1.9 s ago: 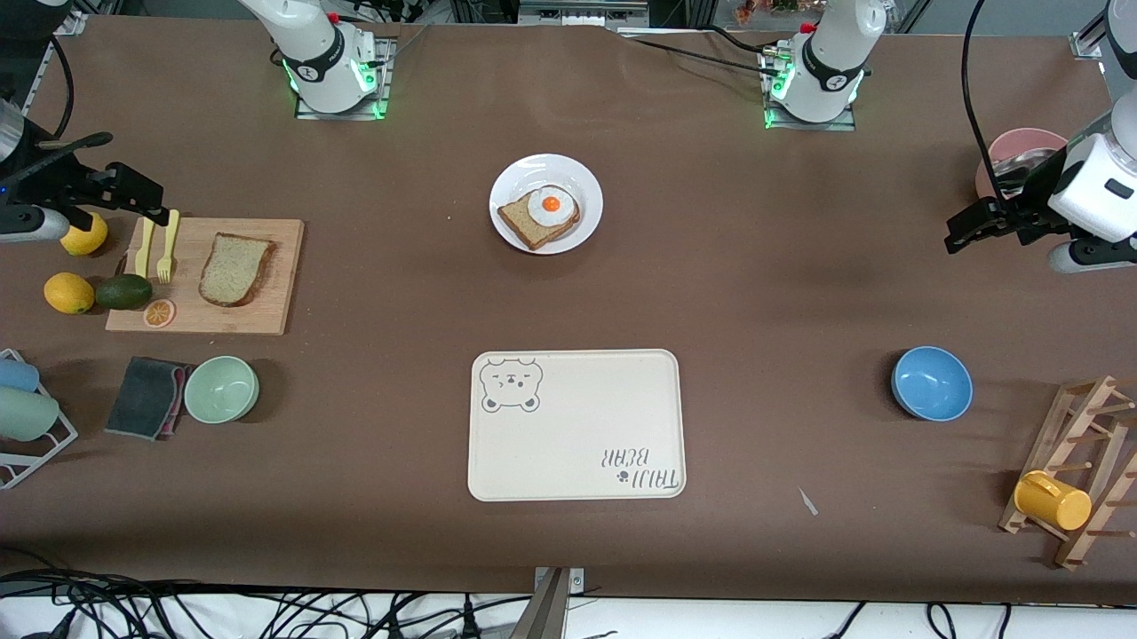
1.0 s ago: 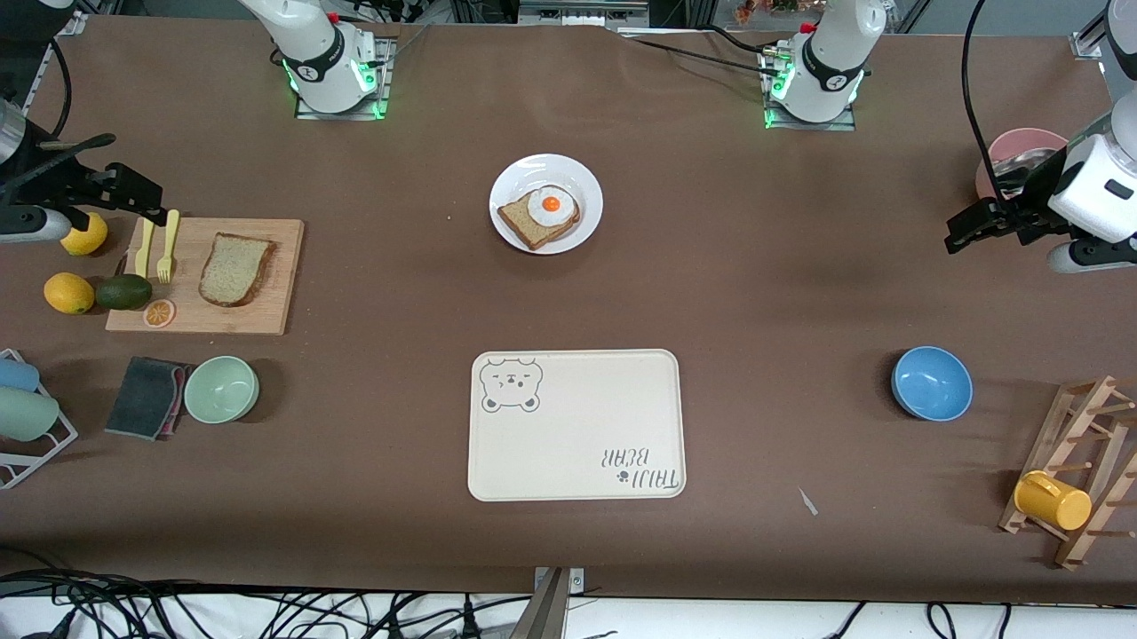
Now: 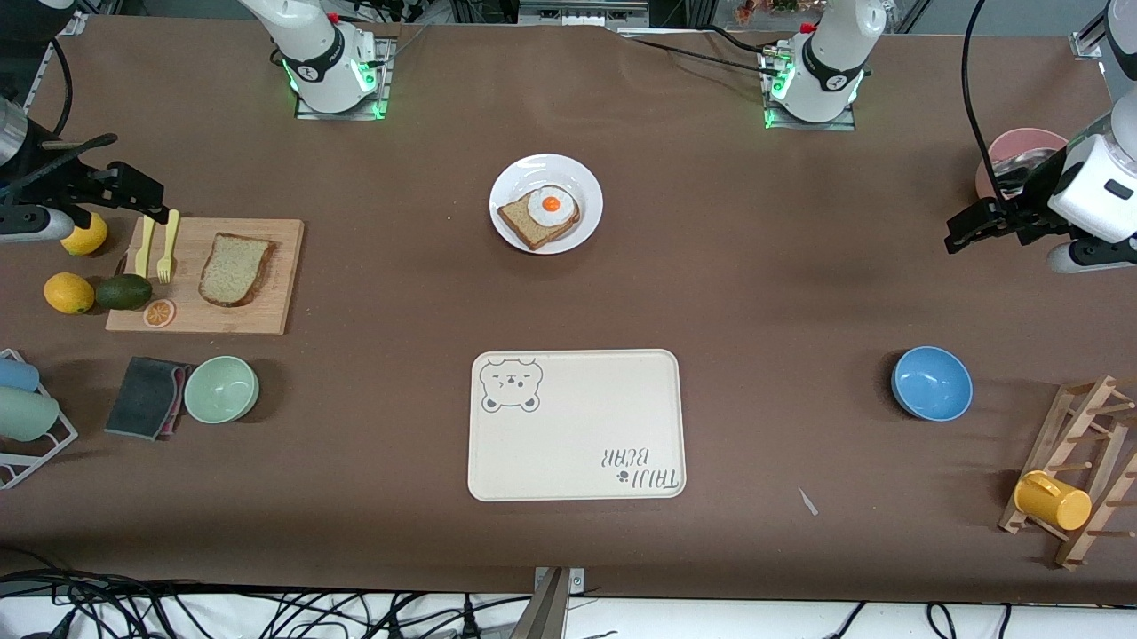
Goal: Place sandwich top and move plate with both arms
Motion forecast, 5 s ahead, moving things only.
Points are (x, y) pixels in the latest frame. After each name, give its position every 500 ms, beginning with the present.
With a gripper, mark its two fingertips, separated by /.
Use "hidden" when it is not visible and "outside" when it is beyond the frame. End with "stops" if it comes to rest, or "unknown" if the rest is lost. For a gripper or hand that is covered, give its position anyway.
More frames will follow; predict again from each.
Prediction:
robot's right gripper: (92, 222)/(163, 217) (94, 223)/(164, 219) (108, 237)/(176, 233) (140, 262)/(202, 259) (175, 284)/(233, 287) (208, 271)/(255, 278) (220, 269)/(260, 276) (226, 273)/(264, 279) (233, 273)/(260, 278) (245, 276)/(251, 277) (240, 279)/(244, 279)

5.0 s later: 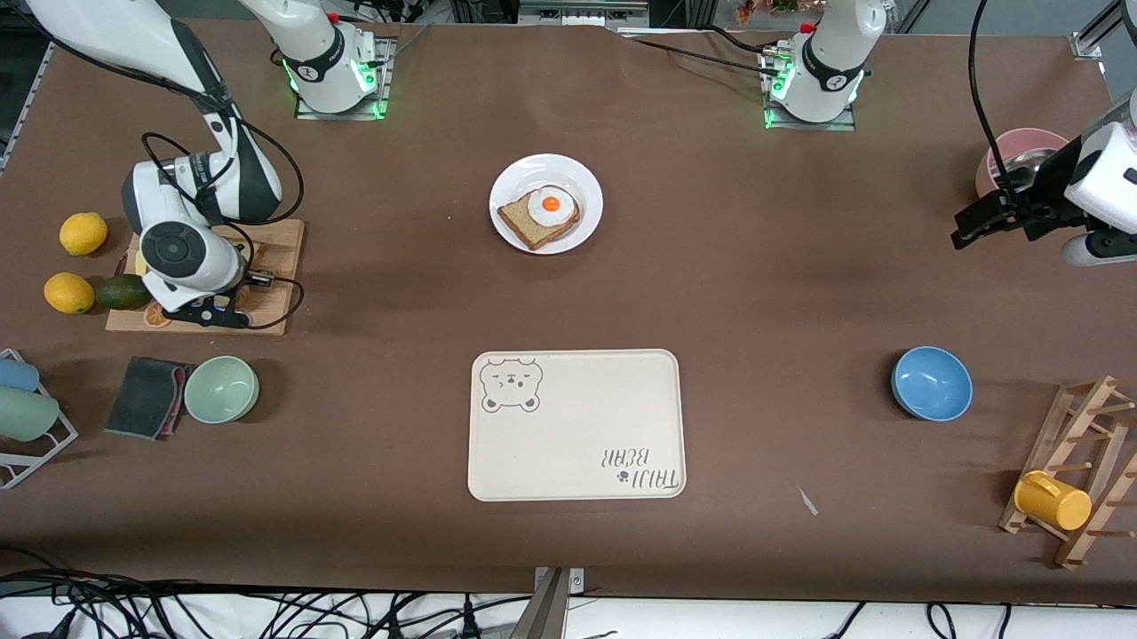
plain top bread slice: (224, 272) hidden hidden hidden hidden (537, 192) stops
robot's left gripper: (956, 242)/(1024, 235) (958, 242)/(1025, 235) (958, 242)/(1026, 235) (967, 243)/(1033, 234) (985, 242)/(1050, 235) (978, 242)/(1044, 236) (978, 242)/(1043, 235) (934, 261)/(997, 257) (884, 290)/(940, 288) (853, 299)/(905, 299) (792, 303)/(838, 305)
robot's right gripper: (238, 278)/(242, 279) (257, 278)/(261, 278) (398, 243)/(402, 244) (501, 211)/(504, 213) (547, 203)/(550, 205) (553, 196)/(555, 198) (545, 196)/(565, 208) (530, 206)/(573, 229) (430, 270)/(483, 286) (312, 315)/(371, 315) (182, 285)/(246, 280)

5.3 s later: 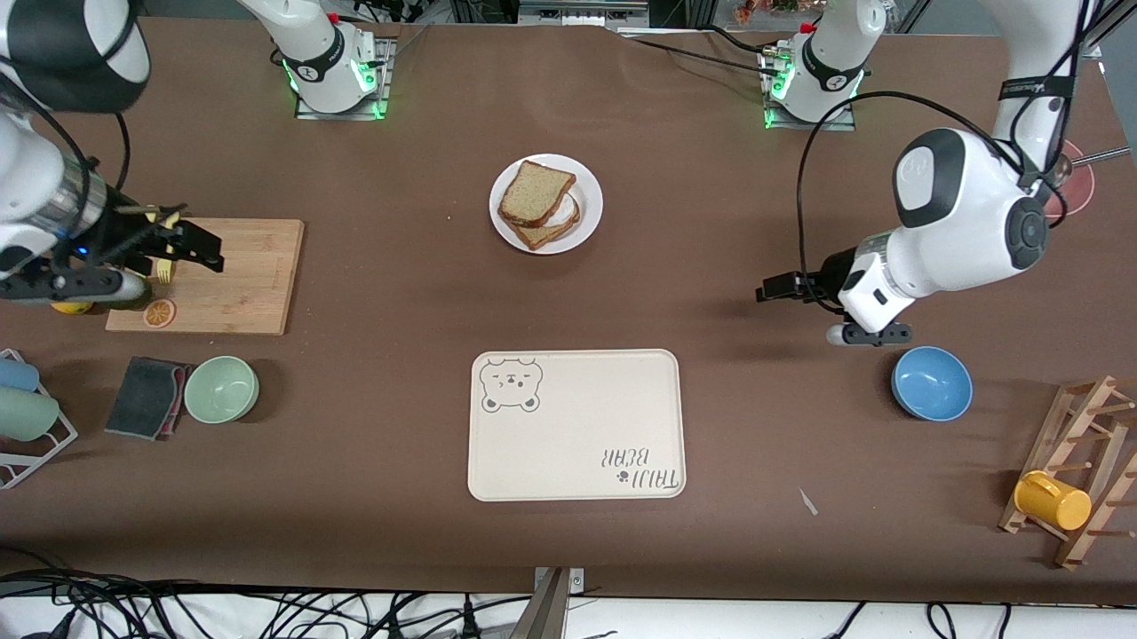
robot's left gripper: (757, 295)/(800, 297) (696, 279)/(733, 279) (647, 269)/(680, 273) (615, 249)/(640, 260) (601, 225)/(623, 240) (579, 199)/(602, 217) (574, 194)/(595, 211) (577, 200)/(590, 211) (580, 203)/(587, 209) stops
robot's right gripper: (151, 267)/(216, 265) (119, 232)/(188, 229) (101, 231)/(169, 230) (98, 224)/(166, 222) stops

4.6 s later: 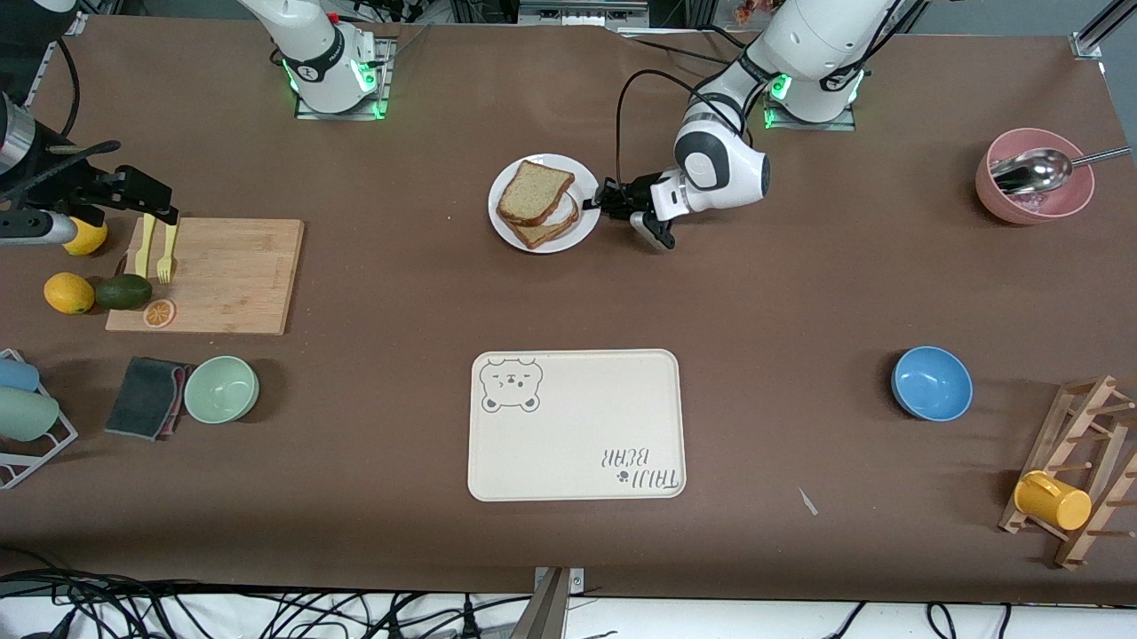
plain top bread slice: (535, 193) (536, 203) (532, 219) (531, 260) (542, 321) (549, 362) (556, 403) (559, 417) stops
white round plate: (544, 204) (545, 214) (542, 229) (542, 268) (555, 326) (562, 365) (570, 404) (573, 418) (575, 423) stops
bread slice with fried egg: (538, 215) (541, 225) (539, 241) (539, 283) (553, 342) (561, 382) (568, 421) (570, 436) stops
robot's left gripper: (583, 206)/(585, 208) (584, 209)/(585, 210) (584, 227)/(585, 228) (580, 259)/(581, 260) (601, 321)/(602, 322) (607, 371)/(608, 371) (608, 396)/(610, 396) (612, 398)/(613, 398) (626, 412)/(630, 411) (645, 425)/(650, 424) (679, 432)/(686, 429)

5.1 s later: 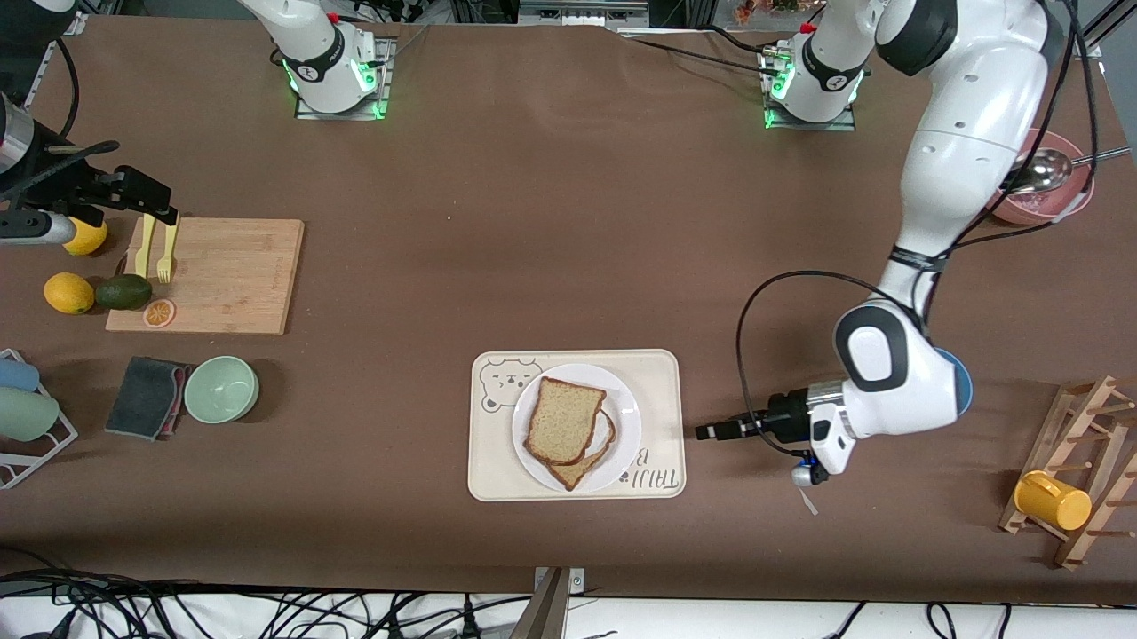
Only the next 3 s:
robot's left gripper: (693, 433)/(703, 430) (786, 413)/(809, 411) (926, 380)/(978, 375) (996, 307)/(1067, 299) (938, 282)/(1013, 277) (942, 251)/(1013, 248) (949, 244)/(1022, 240)

